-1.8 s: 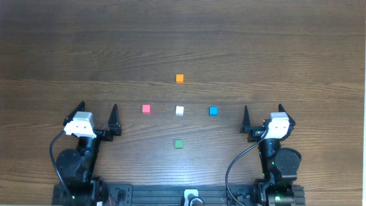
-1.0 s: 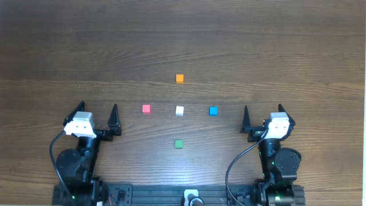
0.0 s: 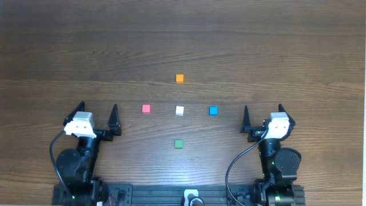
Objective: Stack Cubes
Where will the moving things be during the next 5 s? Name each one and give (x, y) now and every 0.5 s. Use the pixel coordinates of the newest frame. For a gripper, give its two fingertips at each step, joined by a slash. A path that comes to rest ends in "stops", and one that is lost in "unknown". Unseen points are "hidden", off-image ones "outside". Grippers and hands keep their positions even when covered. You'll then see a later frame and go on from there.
robot's left gripper: (86, 102)/(116, 104) (86, 102)/(116, 104) (107, 94)/(133, 99) (135, 93)/(161, 93) (137, 109)/(163, 106) (137, 108)/(160, 105) (139, 108)/(156, 106) (144, 107)/(151, 107) (148, 104)/(153, 104) (179, 101)/(184, 100) (179, 106)/(185, 106)

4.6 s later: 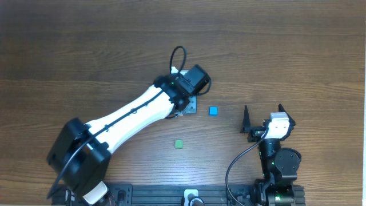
robot's left gripper: (180, 104)/(186, 103) (178, 106)/(184, 106) (178, 103)/(183, 103) (178, 105)/(183, 104) (180, 105)/(185, 105) (179, 105)/(186, 105) (174, 105)/(191, 105) (178, 69)/(196, 67) (174, 74)/(189, 73) (179, 77)/(185, 77) (177, 77)/(183, 77)

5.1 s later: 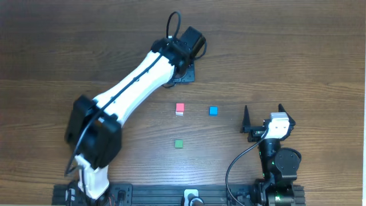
robot's left gripper: (178, 76)/(184, 76) (187, 96)/(193, 96) (183, 102)/(188, 101) (181, 103)/(187, 102) (180, 104)/(185, 104) (179, 103)/(185, 103) (179, 103)/(185, 102) (179, 103)/(185, 102) (176, 103)/(188, 102) (162, 79)/(187, 72) (101, 38)/(128, 24)

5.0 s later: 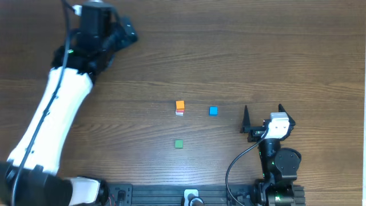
robot's left gripper: (101, 38)/(128, 24) (83, 52)/(114, 46) (75, 89)/(107, 89) (89, 99)/(119, 104) (92, 101)/(121, 105) stops
robot's right gripper: (247, 107)/(278, 106) (247, 107)/(278, 106) (247, 107)/(278, 106) (247, 107)/(278, 106) (247, 107)/(278, 106) (247, 107)/(278, 106) (247, 107)/(278, 106) (245, 105)/(274, 103) (222, 103)/(244, 96) (185, 120)/(208, 117) (167, 135)/(194, 133)

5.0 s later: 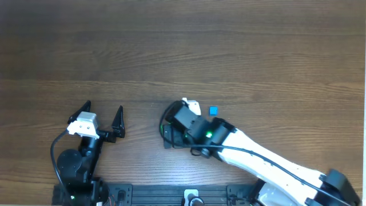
robot's right gripper: (167, 135)/(194, 133) (165, 138)/(192, 138) (168, 145)/(194, 146) (171, 145)/(192, 145) (171, 144)/(188, 144) (173, 144)/(186, 144) (175, 144)/(183, 144) (177, 144)/(181, 144) (176, 110)/(181, 110) (178, 100)/(183, 100) (177, 102)/(181, 102)

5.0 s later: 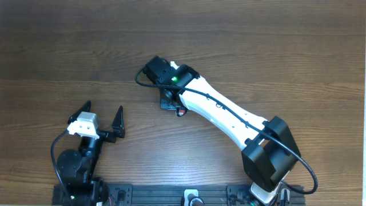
robot's right gripper: (177, 102)/(181, 102) (178, 104)/(182, 103) (178, 103)/(182, 103) (177, 103)/(181, 103) (178, 103)/(182, 103) (178, 104)/(184, 104) (167, 103)/(194, 105) (180, 86)/(210, 89) (203, 97)/(230, 101) (203, 110)/(227, 114) (203, 109)/(227, 110)

